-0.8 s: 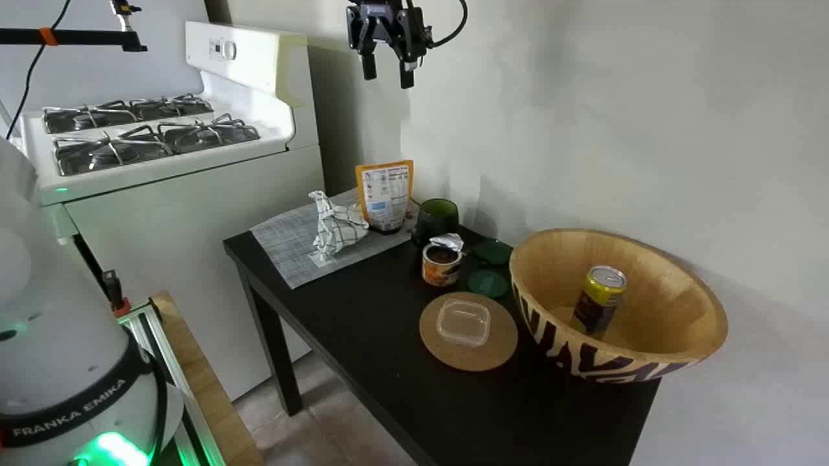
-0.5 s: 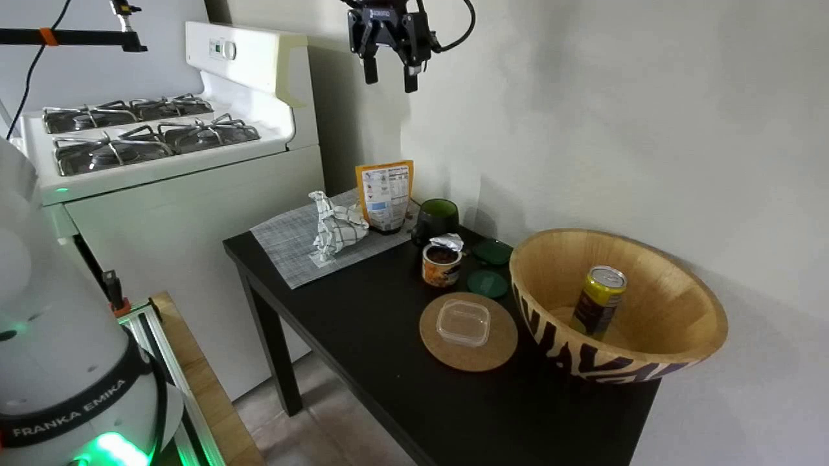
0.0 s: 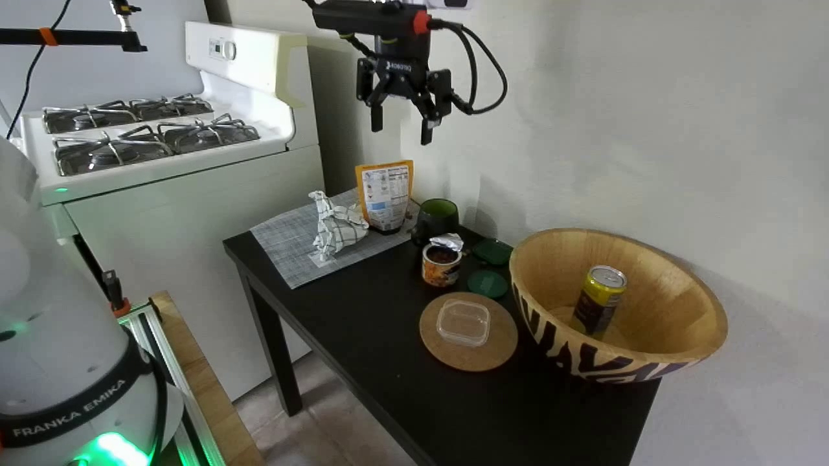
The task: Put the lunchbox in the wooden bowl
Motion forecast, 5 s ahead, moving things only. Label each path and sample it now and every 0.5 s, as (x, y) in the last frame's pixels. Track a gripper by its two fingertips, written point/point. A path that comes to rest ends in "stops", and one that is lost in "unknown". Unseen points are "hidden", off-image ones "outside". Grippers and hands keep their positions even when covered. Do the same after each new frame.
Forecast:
clear plastic lunchbox: (462, 322) (462, 322) (462, 322) (462, 322) (462, 322) (462, 322) (465, 323) (458, 302) (464, 244) (492, 209) (526, 212)
gripper: (426, 144)/(381, 133) (422, 193)/(375, 177) (434, 217)/(384, 211) (438, 286)/(394, 279) (448, 318)/(409, 306) (456, 317)/(420, 308) (457, 324)/(436, 319) (442, 304)/(438, 304) (438, 243)/(435, 243) (474, 196)/(470, 196) (509, 187)/(506, 185)

